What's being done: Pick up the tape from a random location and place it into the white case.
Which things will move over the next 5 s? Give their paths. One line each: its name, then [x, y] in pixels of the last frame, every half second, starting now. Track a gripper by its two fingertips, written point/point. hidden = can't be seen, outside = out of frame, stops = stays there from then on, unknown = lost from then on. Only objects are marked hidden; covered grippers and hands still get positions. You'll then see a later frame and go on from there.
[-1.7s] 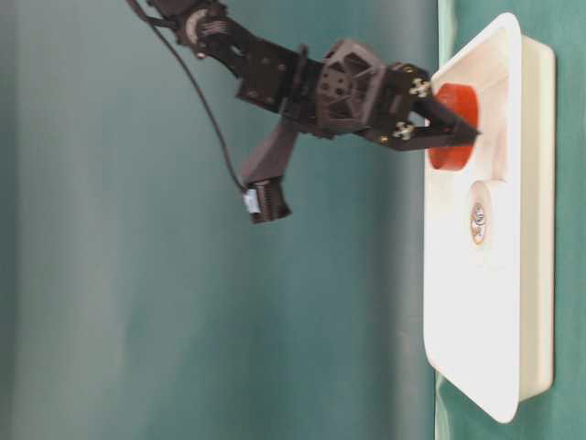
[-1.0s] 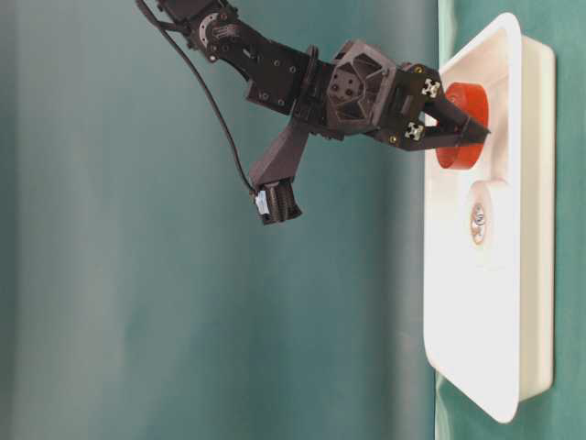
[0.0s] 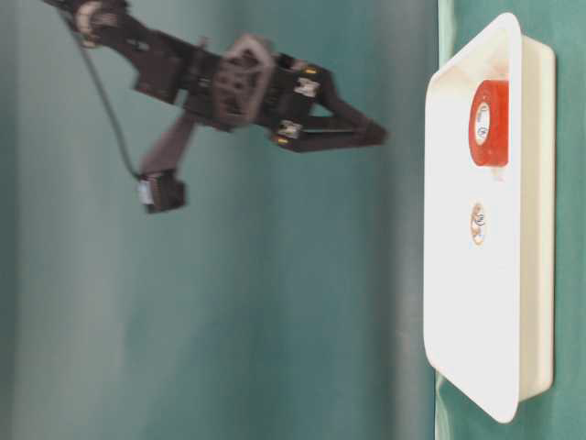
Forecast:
right gripper: [385, 137]/[379, 134] [345, 129]/[340, 130] [344, 139]/[338, 141] [352, 139]/[345, 143] [282, 45]/[276, 50] outside outside outside outside outside outside

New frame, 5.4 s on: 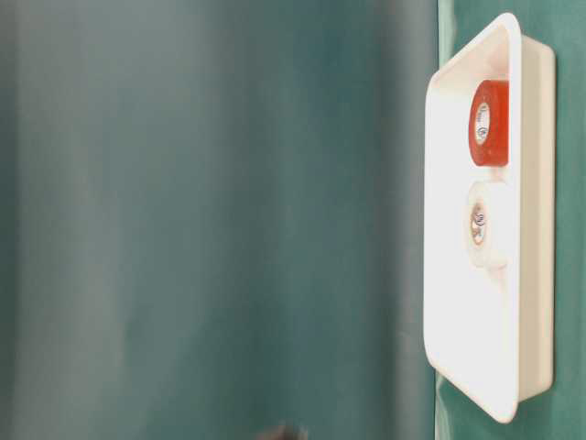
left gripper: [302, 434]/[286, 427] [284, 182]/[264, 139] [366, 184]/[320, 129] [449, 189]/[377, 125] [525, 196]/[433, 122] [568, 203]/[488, 125] outside outside outside outside outside

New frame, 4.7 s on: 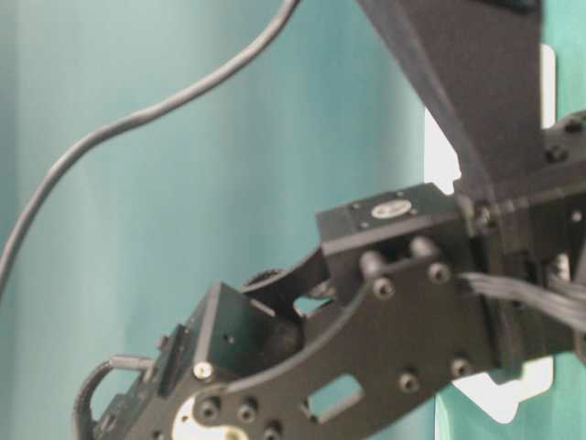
blue tape roll: hidden hidden hidden [555, 215] [367, 246] [70, 294] [72, 295] [73, 295] [147, 222] [194, 205] [210, 222]
left gripper: outside outside outside [551, 202]/[536, 159] [378, 224]/[345, 184] [131, 257]/[106, 225] [133, 259]/[108, 227] [135, 260]/[110, 228] [179, 208]/[163, 201] [211, 203]/[201, 208] [223, 221]/[216, 227]

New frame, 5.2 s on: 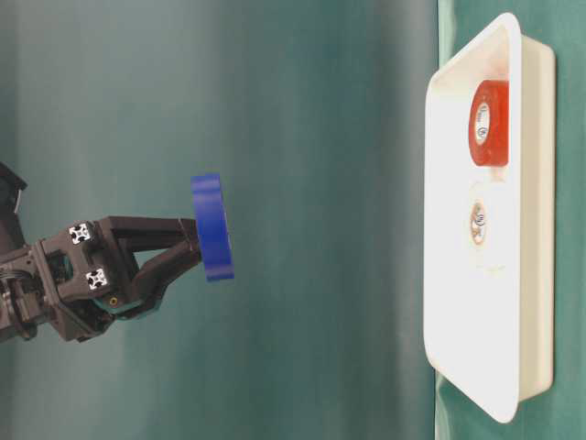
blue tape roll: [212, 227] [222, 257] [232, 286] [319, 302] [426, 315] [476, 318] [490, 316] [503, 314] [509, 313] stops
left gripper: [224, 226]/[218, 232] [234, 256]/[228, 260] [244, 286]/[238, 289] [330, 302]/[324, 304] [435, 316]/[429, 315] [469, 317]/[463, 316] [456, 312]/[450, 309] [443, 306]/[437, 302] [443, 303]/[429, 295] [452, 303]/[425, 289] [461, 303]/[421, 283]

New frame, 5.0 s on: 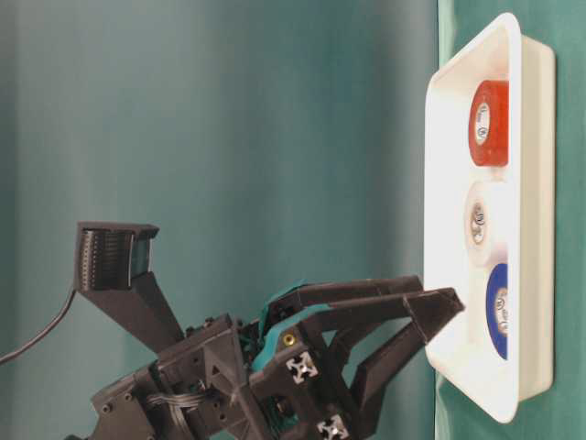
left gripper: [461, 302]/[421, 283] [366, 321]/[340, 296] [275, 344]/[264, 313] [213, 378]/[215, 344] [202, 401]/[202, 370] [190, 425]/[189, 396] [184, 438]/[182, 414] [186, 438]/[185, 416] [198, 438]/[199, 410] [203, 438]/[205, 406] [203, 438]/[206, 403]
right gripper: outside outside [258, 28]/[251, 42] [225, 35]/[216, 73] [224, 24]/[215, 64] [223, 13]/[214, 54] [225, 4]/[216, 41] [233, 0]/[223, 24] [230, 0]/[219, 25] stops

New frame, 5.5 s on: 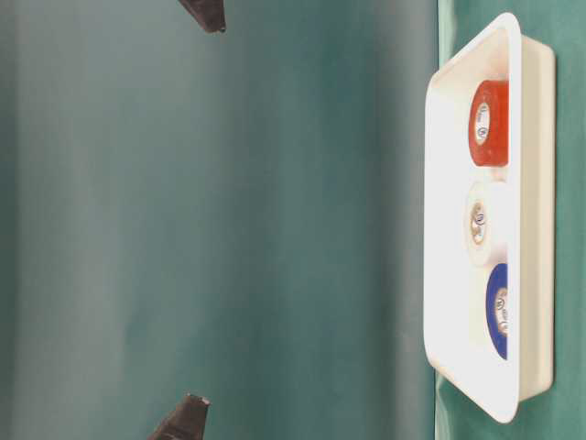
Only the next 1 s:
left gripper: [203, 438]/[206, 400] [202, 430]/[208, 391] [207, 409]/[213, 373]

